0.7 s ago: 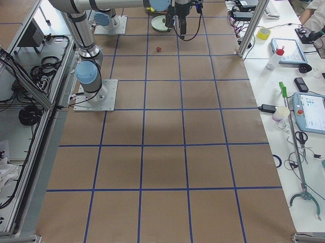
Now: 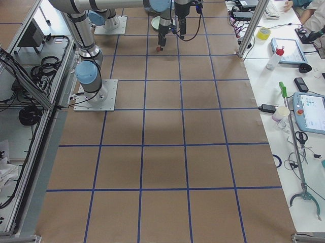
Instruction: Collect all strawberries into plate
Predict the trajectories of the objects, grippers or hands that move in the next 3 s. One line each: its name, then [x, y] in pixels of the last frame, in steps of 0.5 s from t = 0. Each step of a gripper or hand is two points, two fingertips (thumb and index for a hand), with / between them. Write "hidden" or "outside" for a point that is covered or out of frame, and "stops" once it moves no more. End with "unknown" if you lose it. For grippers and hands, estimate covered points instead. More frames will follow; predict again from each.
red strawberry: [158, 49] [161, 47] [163, 45] [165, 37] [166, 25] stops
human hand: [285, 6]/[282, 10] [283, 8]/[280, 13] [282, 11]/[278, 16] [285, 9]/[283, 15] [292, 5]/[294, 10] [290, 4]/[291, 8] [287, 3]/[286, 7]
robot's left gripper: [160, 44]/[162, 49] [156, 48]/[158, 52] [161, 46]/[162, 48] [170, 28]/[171, 30] [166, 20]/[167, 22] [163, 17]/[165, 22] [173, 4]/[176, 10]

